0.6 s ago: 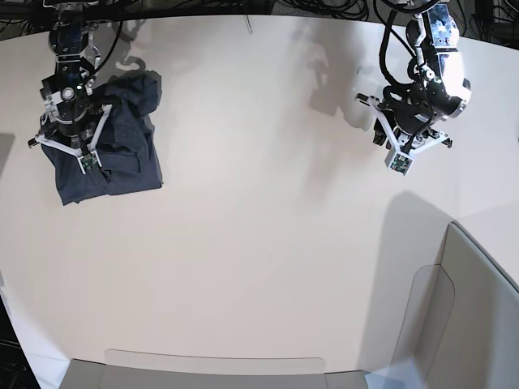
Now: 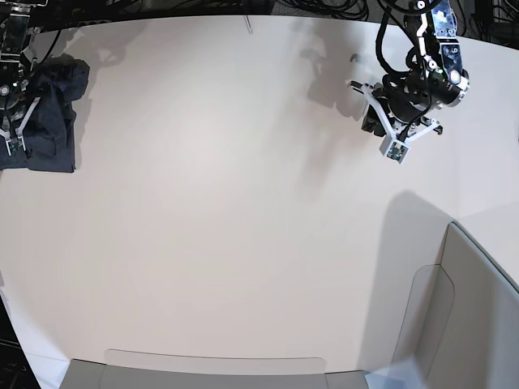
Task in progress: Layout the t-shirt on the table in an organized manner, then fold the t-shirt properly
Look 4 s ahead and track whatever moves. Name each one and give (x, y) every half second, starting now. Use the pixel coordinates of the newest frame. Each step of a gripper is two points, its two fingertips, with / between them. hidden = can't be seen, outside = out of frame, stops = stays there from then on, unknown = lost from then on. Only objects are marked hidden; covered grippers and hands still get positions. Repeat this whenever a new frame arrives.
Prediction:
robot's left gripper: (371, 135)/(363, 131) (370, 134)/(361, 130) (380, 121)/(380, 121) (375, 72)/(375, 72) (362, 89)/(362, 89) (379, 39)/(378, 39) outside outside outside
robot's right gripper: (11, 109)/(11, 110) outside (112, 154)/(112, 154) (147, 96)/(147, 96) (147, 76)/(147, 76) (149, 23)/(149, 23) outside outside (202, 3)/(202, 3)

